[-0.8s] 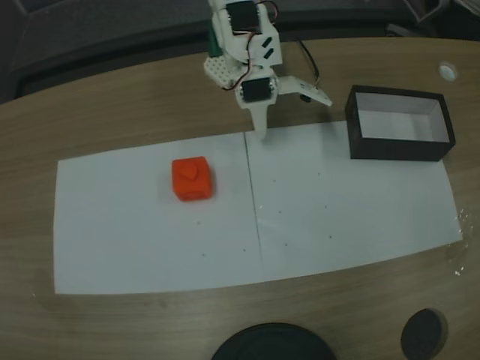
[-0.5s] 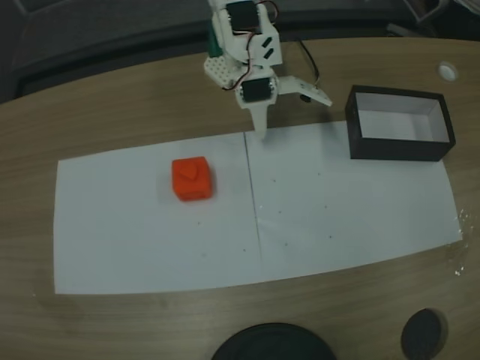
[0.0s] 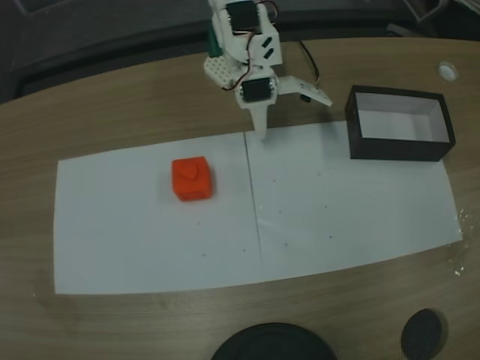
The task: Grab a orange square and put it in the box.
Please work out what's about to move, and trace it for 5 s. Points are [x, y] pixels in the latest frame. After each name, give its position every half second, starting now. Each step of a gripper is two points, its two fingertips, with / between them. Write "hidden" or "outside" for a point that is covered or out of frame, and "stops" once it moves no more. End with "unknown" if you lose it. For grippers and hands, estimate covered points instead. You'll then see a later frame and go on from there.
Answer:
orange cube: [191, 178] [191, 178] [191, 178] [191, 178] [191, 178] [191, 178] [191, 178] [191, 172] [259, 166] [310, 145] [362, 124]
gripper: [265, 146]/[265, 145] [265, 146]/[265, 145] [265, 146]/[265, 145] [252, 154]/[251, 151] [215, 138]/[222, 124] [200, 158]/[209, 119] [195, 175]/[204, 134] [197, 183]/[200, 165] [252, 182]/[249, 163] [384, 69]/[366, 65] [423, 80]/[405, 78]

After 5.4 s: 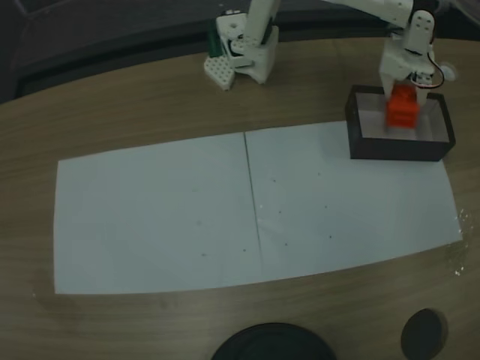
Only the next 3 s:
orange cube: [403, 106] [399, 119] [396, 126] stops
gripper: [415, 103]/[399, 99] [415, 113]/[374, 99] [383, 142]/[383, 142] outside outside [261, 64]/[261, 64] [262, 147]/[262, 147]

